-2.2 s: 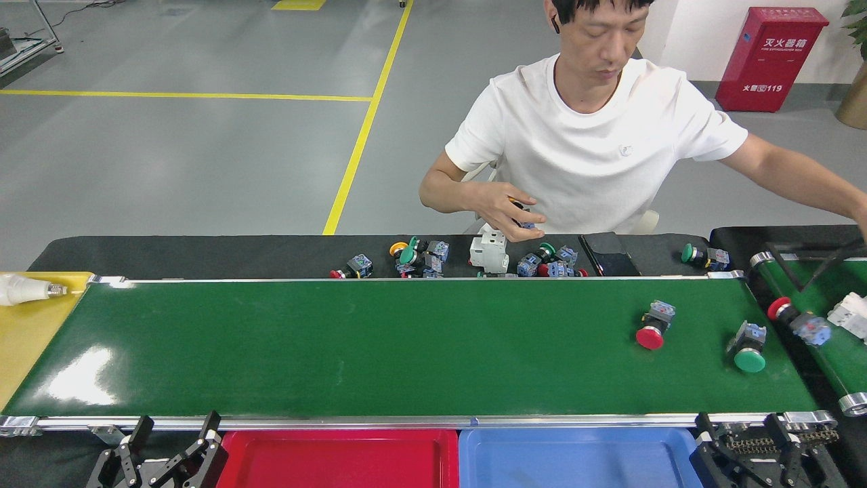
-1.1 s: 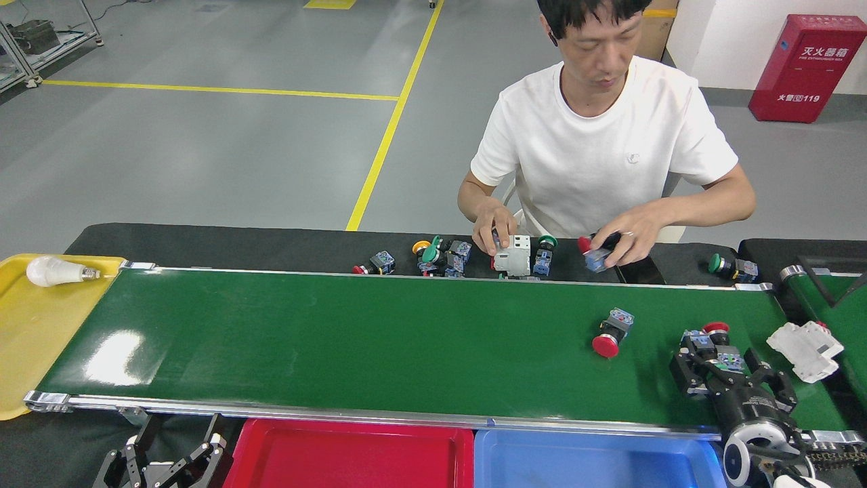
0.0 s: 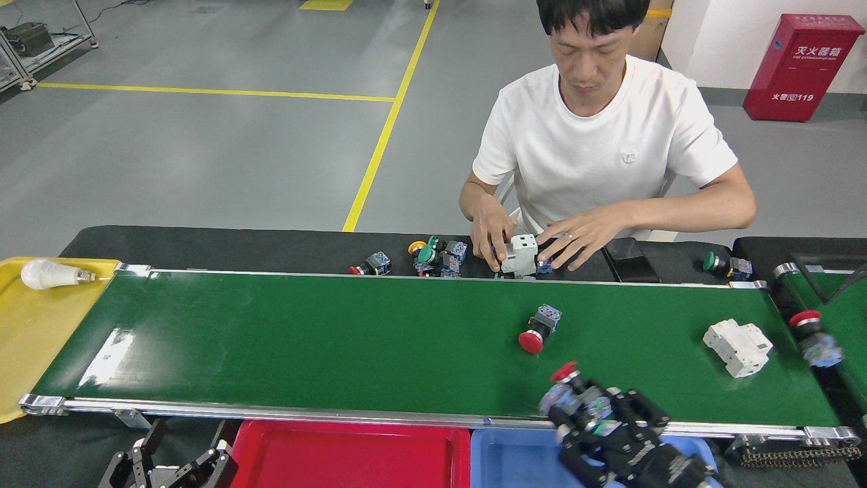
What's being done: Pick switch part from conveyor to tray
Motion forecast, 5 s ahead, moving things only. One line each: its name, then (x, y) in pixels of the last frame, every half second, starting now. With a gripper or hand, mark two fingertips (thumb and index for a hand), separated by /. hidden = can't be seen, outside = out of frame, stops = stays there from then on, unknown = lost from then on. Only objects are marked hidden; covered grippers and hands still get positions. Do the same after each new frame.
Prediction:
red push-button switch: (539, 328) (521, 329) (491, 327) (451, 326) (407, 325) (377, 324) (334, 351) (287, 419) (288, 458) (300, 456) (301, 455)
green push-button switch: (572, 405) (463, 464) hidden hidden hidden hidden hidden hidden hidden hidden hidden
red push-button switch: (580, 389) (454, 447) (429, 464) (419, 465) (409, 466) (409, 466) (410, 466) (411, 467) (414, 469) stops
white circuit breaker: (737, 347) (721, 352) (689, 349) (645, 342) (598, 334) (568, 332) (562, 354) (593, 427) (608, 475) stops
red push-button switch: (816, 339) (790, 350) (758, 348) (712, 340) (664, 330) (632, 328) (603, 330) (576, 333) (548, 335) (524, 336) (494, 336)
red push-button switch: hidden hidden (832, 340) (766, 337) (714, 326) (683, 325) (655, 327) (629, 330) (603, 332) (579, 334) (549, 333)
red push-button switch: hidden hidden hidden (844, 328) (793, 314) (720, 316) (691, 317) (667, 320) (641, 322) (619, 325) (590, 325)
green push-button switch: (542, 260) (537, 266) (543, 264) (656, 262) (854, 276) (841, 301) (826, 307) (795, 320) (756, 331) (733, 336) (705, 336)
green push-button switch: hidden hidden hidden hidden hidden (858, 338) (824, 344) (781, 359) (748, 371) (725, 377) (693, 377)
white circuit breaker: (519, 255) (511, 244) (508, 237) (504, 239) (503, 233) (572, 204) hidden (859, 327) (852, 331) (842, 341) (778, 342)
yellow push-button switch: hidden hidden hidden hidden hidden (549, 213) (514, 234) (561, 220) (776, 234) hidden (863, 332)
yellow push-button switch: (421, 256) (431, 256) (429, 256) (416, 257) (399, 258) (398, 258) (401, 258) (404, 258) (409, 258) (426, 255) (488, 258)
green push-button switch: (442, 251) (451, 251) (449, 251) (436, 251) (421, 251) (420, 251) (423, 251) (426, 251) (429, 253) (448, 252) (501, 248)
green push-button switch: (450, 263) (459, 263) (457, 263) (445, 263) (429, 264) (428, 264) (431, 264) (434, 264) (438, 264) (458, 260) (514, 253)
red push-button switch: (370, 264) (379, 264) (378, 264) (366, 266) (349, 268) (348, 268) (351, 268) (354, 268) (357, 267) (365, 266) (367, 266)
human hand on the left: (504, 258)/(497, 268) (506, 240)/(497, 259) (506, 222)/(496, 251) (499, 222)/(493, 252) (496, 221)/(493, 247) (568, 213)/(566, 227) (526, 229)/(524, 248) (530, 211)/(524, 227) (484, 239)/(461, 249) (473, 251)/(453, 266) (427, 253)/(395, 260)
human hand on the right: (539, 240)/(538, 259) (530, 255)/(528, 273) (537, 257)/(539, 274) (649, 259)/(663, 272) (799, 269)/(814, 267) (570, 203)/(575, 217) (767, 226)/(789, 232) (697, 225)/(709, 234) (774, 237)/(782, 239) (815, 262)/(852, 267) (570, 249)/(582, 265)
robot's left gripper: (166, 425)/(227, 426) (174, 423)/(234, 425) (177, 423)/(237, 425) (287, 359)/(341, 386) (362, 327)/(408, 352) (369, 314)/(402, 330) (376, 317)/(380, 318) (260, 448)/(286, 458) (226, 446)/(284, 465) (131, 448)/(197, 445) (134, 448)/(199, 444)
robot's right gripper: (591, 381)/(577, 389) (448, 445)/outside (552, 349)/(505, 373) (698, 392)/(638, 392) (639, 350)/(584, 352) (600, 327)/(548, 332) (557, 319)/(537, 324) (624, 423)/(605, 439) (665, 450)/(626, 476) (655, 362)/(607, 371) (620, 358)/(567, 359)

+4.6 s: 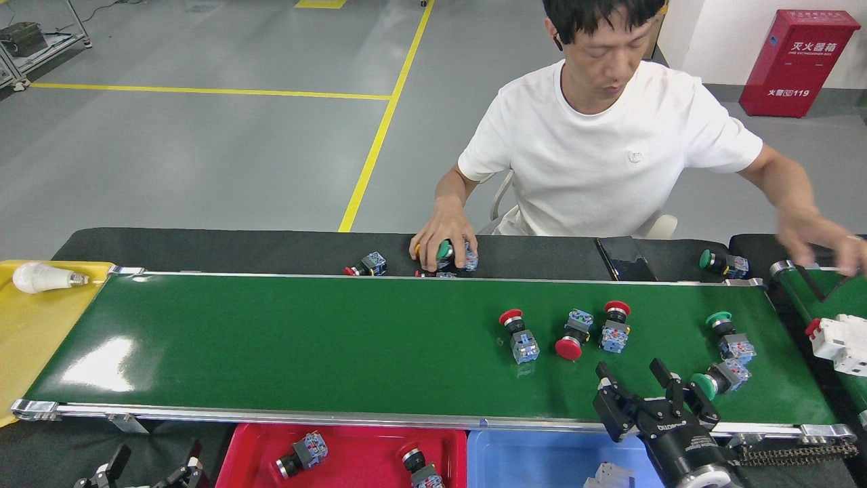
red push-button switch: (519, 336) (487, 336) (454, 334) (414, 332) (379, 330) (331, 344) (284, 442) (305, 470) (311, 471) (305, 473) (297, 477)
red push-button switch: (574, 335) (542, 332) (509, 329) (468, 325) (434, 325) (406, 328) (382, 328) (365, 327) (340, 324) (303, 326) (269, 323)
red push-button switch: (615, 325) (583, 325) (551, 321) (514, 317) (457, 445) (453, 476) hidden hidden hidden hidden hidden
green push-button switch: (729, 338) (698, 336) (659, 332) (616, 327) (580, 324) (554, 327) (532, 329) (513, 332) (484, 324) (444, 320) (403, 321)
green push-button switch: (721, 378) (686, 377) (650, 373) (605, 366) (567, 364) (538, 367) (513, 370) (491, 371) (462, 367) (423, 367) (380, 368)
white circuit breaker: (840, 343) (762, 342) (700, 346) (655, 338) (618, 335) (592, 337) (569, 341) (551, 344) (523, 337) (488, 333) (479, 420)
yellow push-button switch: hidden (862, 332) (836, 328) (712, 316) (671, 313) (647, 317) (626, 321) (610, 325) (584, 325) (547, 321) (504, 319)
yellow push-button switch: (431, 255) (501, 259) (496, 258) (495, 258) (675, 276) (710, 335) (696, 349) (679, 356) (652, 355) (611, 352) (567, 348)
green push-button switch: (454, 252) (512, 247) (507, 248) (506, 248) (658, 257) (739, 318) (741, 334) (726, 340) (701, 340) (661, 336) (616, 331)
green push-button switch: (463, 259) (525, 252) (519, 253) (517, 252) (684, 252) (761, 288) (777, 305) (761, 338) (735, 343) (693, 337) (647, 331)
red push-button switch: (367, 266) (369, 266) (419, 267) (429, 264) (420, 266) (424, 265) (431, 264) (491, 251) (705, 298) (734, 337) (691, 335)
red push-button switch: (435, 275) (435, 275) (453, 274) (458, 272) (448, 272) (453, 272) (460, 272) (515, 239) (738, 272) (771, 326) (730, 330)
human hand on the left: (475, 249)/(459, 266) (417, 254)/(382, 259) (446, 271)/(427, 276) (452, 267)/(440, 275) (443, 266)/(429, 275) (447, 266)/(434, 275) (454, 265)/(441, 275) (506, 231)/(499, 249) (698, 281)/(722, 305) (679, 262)/(700, 276) (576, 242)/(587, 255)
human hand on the right: (805, 264)/(848, 272) (516, 245)/(520, 263) (498, 248)/(499, 267) (491, 251)/(494, 267) (642, 250)/(670, 266) (718, 303)/(760, 317) (761, 319)/(796, 332) (656, 244)/(666, 255) (599, 206)/(604, 213) outside outside
robot's left gripper: (132, 449)/(197, 445) (137, 445)/(202, 443) (312, 357)/(365, 380) (362, 340)/(410, 363) (371, 322)/(403, 334) (356, 329)/(359, 330) (269, 429)/(313, 453) (235, 425)/(290, 449) (150, 415)/(211, 417) (260, 340)/(312, 349) (257, 313)/(300, 318)
robot's right gripper: (655, 366)/(604, 369) (621, 358)/(568, 358) (578, 322)/(532, 326) (518, 314)/(512, 315) (457, 433)/(447, 446) (429, 447)/outside (617, 363)/(569, 371) (618, 371)/(565, 375) (545, 339)/(499, 347) (495, 331)/(482, 335) (496, 434)/(473, 470)

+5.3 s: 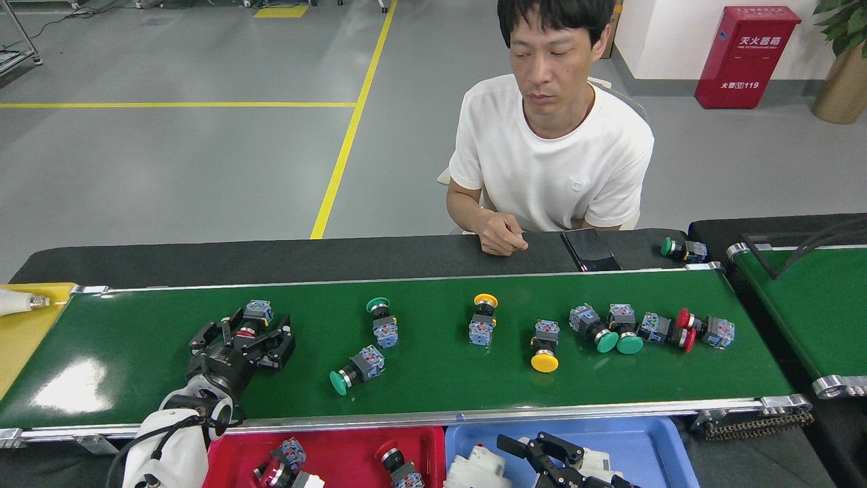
red push-button switch: (280, 461) (287, 460) (294, 458) (305, 451) (309, 447) (306, 447) (302, 449) (303, 449) (306, 449) (301, 451) (299, 452)
red push-button switch: (400, 468) (407, 468) (412, 468) (419, 468) stops
white circuit breaker: (591, 470) (598, 473) (603, 474) hidden hidden hidden hidden (611, 477) stops
red push-button switch: (294, 479) (301, 476) (307, 476) (320, 480) (324, 478) (321, 477) stops
red push-button switch: (252, 321) (220, 340) (247, 462) (253, 473) (259, 469) (257, 468) (253, 470) (256, 470) (257, 470) (253, 472) (250, 473)
green push-button switch: (382, 321) (360, 321) (335, 321) (318, 319) (295, 314) (266, 313) (234, 314) (216, 307) (191, 305) (159, 307) (127, 310)
green push-button switch: (358, 369) (331, 369) (304, 369) (284, 363) (259, 359) (228, 357) (203, 351) (207, 394) (298, 454) (319, 464) (320, 466)
white circuit breaker: (477, 470) (508, 477) (515, 480) stops
yellow push-button switch: (482, 319) (460, 321) (435, 323) (418, 321) (394, 320) (362, 317) (331, 319) (305, 317) (277, 316) (244, 317) (212, 319)
yellow push-button switch: (545, 346) (521, 348) (495, 351) (475, 352) (448, 350) (414, 348) (383, 348) (354, 347) (325, 346) (290, 347) (257, 348)
green push-button switch: (593, 328) (571, 331) (546, 335) (528, 336) (510, 326) (488, 311) (455, 328) (393, 465) (395, 482) stops
green push-button switch: (625, 328) (603, 332) (579, 336) (559, 336) (536, 319) (511, 308) (479, 321) (436, 465) hidden hidden hidden
red push-button switch: (667, 331) (647, 336) (622, 341) (604, 346) (583, 338) (556, 316) (526, 314) (499, 316) (471, 316) (438, 315) (405, 315)
red push-button switch: (707, 328) (686, 334) (664, 340) (647, 344) (623, 344) (596, 332) (564, 329) (537, 329) (507, 328) (475, 328) (442, 327)
human hand on the left: (522, 233)/(527, 247) (531, 233)/(537, 248) (546, 235)/(551, 251) (560, 237)/(565, 253) (565, 236)/(570, 252) (565, 236)/(572, 251) (559, 231)/(566, 248) (553, 210)/(549, 224) outside outside outside
robot's left gripper: (267, 315)/(270, 315) (225, 335)/(228, 336) (221, 461)/outside (173, 452)/(232, 466) (133, 413)/(195, 420) (195, 352)/(249, 361) (212, 337)/(220, 338) (222, 375)/(225, 376) (283, 444)/(330, 482) (129, 439)/(190, 444) (124, 374)/(184, 376)
robot's right gripper: (505, 440)/outside (600, 362)/(554, 374) (691, 399)/(633, 399) (574, 353)/(522, 358) (559, 333)/(509, 338) (519, 312)/(495, 316) (481, 327)/(463, 335) (414, 460)/outside (528, 368)/(486, 396) (663, 392)/(611, 396) (659, 375)/(603, 377)

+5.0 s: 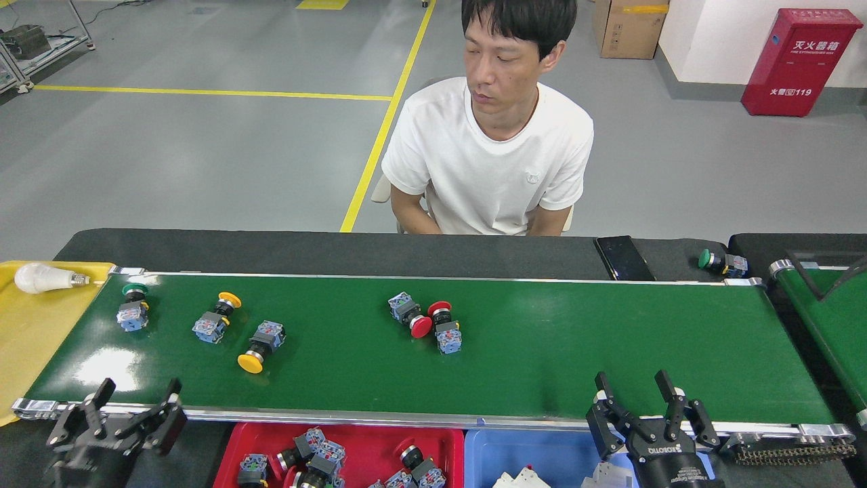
red push-button switch: (301, 451) (266, 468) (247, 476) (252, 474) (264, 469) (268, 468) (261, 468) (242, 478) (239, 478) (246, 475) (255, 470)
red push-button switch: (421, 466) (389, 470) (372, 472) (375, 472) (386, 470) (393, 470) (389, 471) (369, 474) (365, 475) (373, 473) (386, 471)
white circuit breaker: (607, 477) (578, 469) (560, 464) (565, 466) (577, 469) (584, 470) (580, 469) (559, 464) (553, 462) (561, 464) (576, 468)
red push-button switch: (252, 472) (218, 485) hidden hidden hidden (221, 484) (221, 484) hidden hidden hidden hidden
green push-button switch: (133, 308) (45, 343) hidden (153, 286) (410, 276) (435, 274) (430, 274) (403, 277) (396, 278) (405, 277) (424, 275)
green push-button switch: (322, 465) (289, 474) (273, 478) (278, 479) (289, 476) (303, 474) (324, 484) (320, 484) (317, 484) (324, 483) (336, 481)
white circuit breaker: (522, 480) (489, 476) (473, 474) (478, 474) (489, 476) (496, 477) (492, 477) (472, 475) (468, 473) (475, 474) (488, 475)
yellow push-button switch: (217, 317) (137, 344) (77, 367) (143, 390) (236, 441) (275, 462) (324, 462) (303, 468) (299, 468) (307, 466) (320, 461)
yellow push-button switch: (261, 347) (187, 370) (136, 390) (188, 386) (179, 384) (155, 381) (115, 386) (40, 404) (14, 391) (64, 383) (164, 410)
green push-button switch: (396, 483) (367, 485) (352, 487) (358, 487) (367, 485) (374, 485) (374, 485) hidden hidden hidden (367, 486)
red push-button switch: (409, 314) (341, 322) (288, 332) (263, 335) (246, 332) (224, 331) (188, 336) (122, 357) (87, 364) (71, 360) (65, 348)
red push-button switch: (446, 327) (376, 332) (325, 340) (299, 343) (281, 342) (258, 342) (222, 346) (159, 365) (122, 372) (105, 368) (97, 356)
human hand on the left: outside (247, 191)/(234, 205) (10, 344)/(5, 323) (168, 282)/(146, 274) (345, 257)/(342, 273) (358, 255)/(355, 270) (353, 256)/(350, 271) (323, 261)/(321, 276) (317, 263)/(315, 278) (327, 261)/(325, 276) (281, 268)/(269, 286)
robot's left gripper: (117, 383)/(178, 385) (81, 362)/(142, 357) (89, 365)/(92, 365) (161, 396)/(165, 397) (232, 441)/(264, 458) (167, 439)/(229, 460) (66, 456)/(135, 450) outside/(57, 410) (14, 393)/(19, 392) (45, 373)/(49, 373) (232, 413)/(240, 417)
robot's right gripper: (659, 375)/(603, 377) (658, 377)/(601, 379) (656, 380)/(599, 383) (691, 383)/(632, 381) (709, 396)/(650, 392) (709, 399)/(650, 395) (709, 401)/(650, 397) (697, 398)/(640, 398) (694, 398)/(637, 399) (696, 403)/(639, 404) (730, 425)/(670, 421)

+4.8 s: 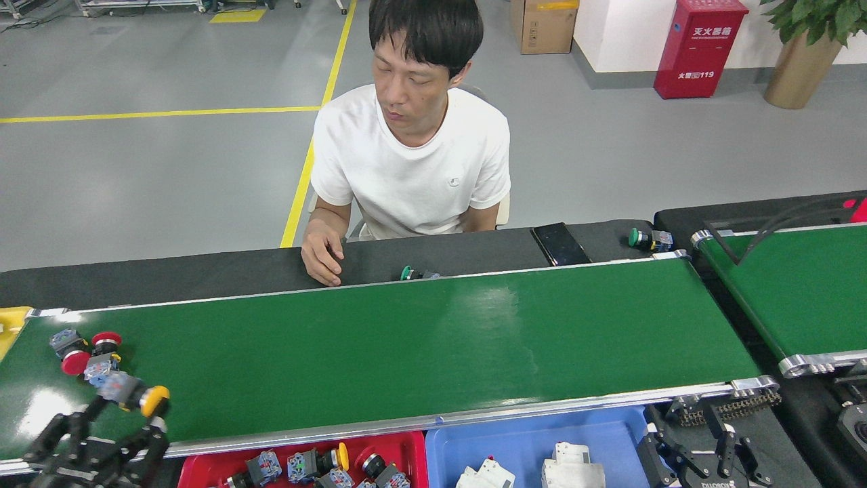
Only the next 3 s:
red push-button switch: (255, 472) (255, 468) (256, 465) (254, 468) (249, 470) (265, 462) (274, 457)
red push-button switch: (383, 472) (391, 470) (399, 469) (396, 470) (392, 471) (404, 469) (411, 468)
white circuit breaker: (573, 468) (582, 470) (590, 472) (587, 471) (583, 470) (596, 473) (603, 474)
green push-button switch: (420, 275) (432, 274) (442, 274) (439, 274) (438, 270) (461, 267) (470, 267)
green push-button switch: (333, 481) (341, 480) (347, 479) (345, 479) (341, 480) (351, 478) (355, 477)
white circuit breaker: (485, 474) (494, 476) (501, 477) (499, 477) (495, 477) (508, 479) (515, 480)
yellow push-button switch: (317, 462) (326, 459) (334, 457) (331, 458) (328, 460) (341, 455) (349, 451)
yellow push-button switch: (134, 393) (212, 438) (280, 476) (279, 477) (275, 478) (291, 473) (300, 470)
green push-button switch: (364, 487) (372, 486) (378, 485) (377, 485) (373, 485) (385, 484) (391, 484)
red push-button switch: (70, 351) (57, 343) (51, 336) (180, 310) (382, 260) (442, 246) (451, 252)
red push-button switch: (103, 358) (88, 352) (80, 345) (201, 310) (382, 270) (416, 273) (425, 274)
human hand on the left: (341, 256)/(339, 272) (185, 288)/(158, 308) (63, 318)/(14, 340) (208, 305)/(172, 319) (379, 259)/(360, 277) (418, 258)/(403, 269) (384, 293)/(369, 309)
robot's left gripper: (156, 397)/(161, 398) (260, 447)/(278, 461) (230, 441)/(282, 475) (105, 457)/(172, 458) (69, 473)/(138, 464) (127, 452)/(193, 446) (140, 450)/(207, 444)
robot's right gripper: (713, 415)/(654, 413) (735, 426)/(675, 421) (736, 431)/(675, 426) (738, 428)/(678, 423) (736, 425)/(674, 421) (782, 439)/(715, 432) (779, 439)/(713, 434)

